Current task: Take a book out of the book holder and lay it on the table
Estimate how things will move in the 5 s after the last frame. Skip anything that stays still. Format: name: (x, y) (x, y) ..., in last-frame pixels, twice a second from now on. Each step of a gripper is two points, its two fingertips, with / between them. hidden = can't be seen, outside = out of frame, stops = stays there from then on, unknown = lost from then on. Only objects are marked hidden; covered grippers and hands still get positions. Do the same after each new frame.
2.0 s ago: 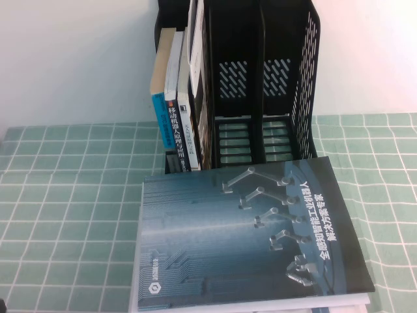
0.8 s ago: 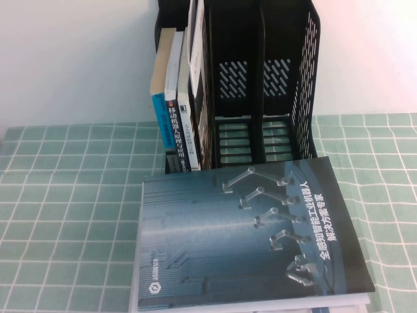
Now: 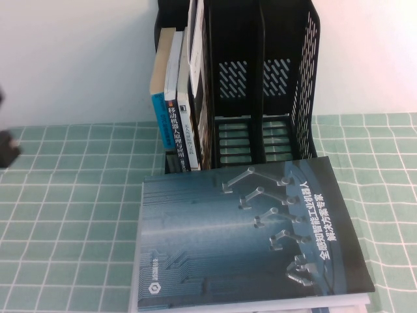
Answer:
thin white AgileX brochure: (201, 80) (201, 80) (201, 80) (201, 80) (204, 80) (208, 80) (214, 80) (233, 63) (265, 43) (284, 94) (246, 222)
robot's left gripper: (10, 89)/(10, 89) (198, 91)/(198, 91) (209, 66)/(209, 66) (188, 82)/(188, 82) (197, 77)/(197, 77) (213, 73)/(213, 73) (215, 79)/(215, 79) (210, 47)/(210, 47) (114, 60)/(114, 61) (27, 214)/(27, 214) outside
robot's right gripper: outside outside (324, 144)/(324, 144) (218, 131)/(220, 128) (210, 117)/(230, 103) (206, 111)/(227, 101) (221, 103)/(222, 102) (227, 72)/(228, 71) outside (276, 69)/(277, 67) (184, 287)/(184, 285)

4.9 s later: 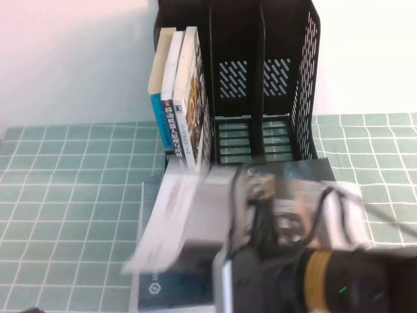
thin white AgileX brochure: (249, 218) (233, 240) (237, 234) (242, 222) (246, 229) stops
robot's left gripper: outside outside outside outside outside/(2, 285) outside (19, 247)/(20, 247) (24, 250)/(25, 250) (31, 258)/(31, 258) (1, 298)/(1, 298) outside
robot's right gripper: (200, 260)/(200, 259) (173, 312)/(173, 310) (186, 299)/(186, 297) (199, 291)/(201, 262) (167, 185)/(169, 179) outside outside outside outside stops

